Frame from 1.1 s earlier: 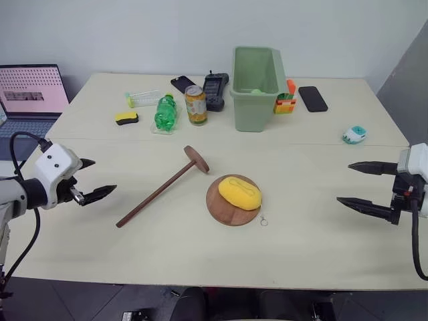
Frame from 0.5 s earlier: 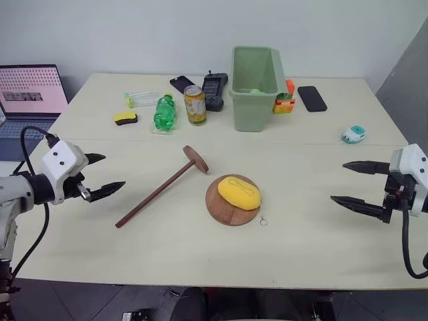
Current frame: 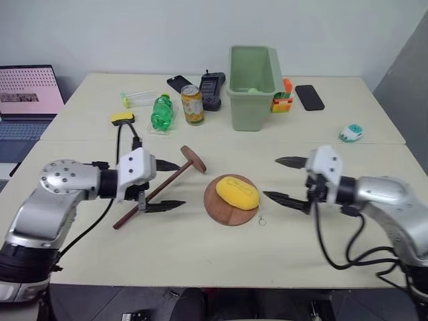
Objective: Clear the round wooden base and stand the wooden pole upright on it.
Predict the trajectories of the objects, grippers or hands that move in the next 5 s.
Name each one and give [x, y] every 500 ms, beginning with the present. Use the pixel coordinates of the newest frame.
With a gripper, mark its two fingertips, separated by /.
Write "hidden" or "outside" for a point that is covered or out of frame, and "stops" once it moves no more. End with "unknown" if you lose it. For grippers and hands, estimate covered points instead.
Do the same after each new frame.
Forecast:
yellow plush toy keychain: [239, 193] [240, 192] [246, 184] [317, 179] [363, 181] [364, 185] stops
wooden pole with disc top: [170, 181] [170, 181] [170, 181] [170, 181] [170, 181] [170, 181] [170, 181] [170, 181] [169, 180] [172, 160] [204, 93]
left gripper: [181, 168]/[186, 202] [194, 176]/[196, 210] [210, 168]/[213, 203] [255, 158]/[258, 195] [247, 152]/[252, 186] [192, 144]/[202, 175] [160, 149]/[173, 175] [174, 166]/[185, 187] [177, 169]/[184, 183] [182, 156]/[187, 163] [212, 100]/[216, 105]
right gripper: [275, 160]/[262, 192] [248, 177]/[238, 200] [253, 179]/[246, 191] [322, 177]/[316, 183] [346, 175]/[337, 186] [316, 170]/[301, 194] [279, 172]/[265, 206] [260, 183]/[249, 220] [257, 186]/[245, 223] [262, 186]/[249, 222] [280, 183]/[266, 217]

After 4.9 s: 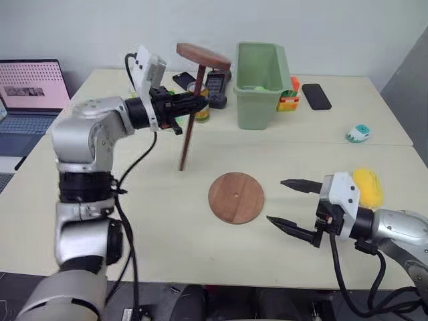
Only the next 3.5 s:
wooden pole with disc top: [197, 90] [234, 102] [237, 114] [241, 126] [243, 135] [242, 138] [241, 141] [241, 142]
left gripper: [204, 98]/[208, 102] [243, 109]/[249, 114] [246, 120]/[251, 125] [249, 131]/[254, 136] [250, 138]/[255, 143] [249, 142]/[254, 147] [248, 146]/[253, 150] [247, 148]/[253, 152]
right gripper: [280, 182]/[266, 216] [281, 187]/[265, 219] [279, 190]/[264, 222] [278, 193]/[263, 224] stops

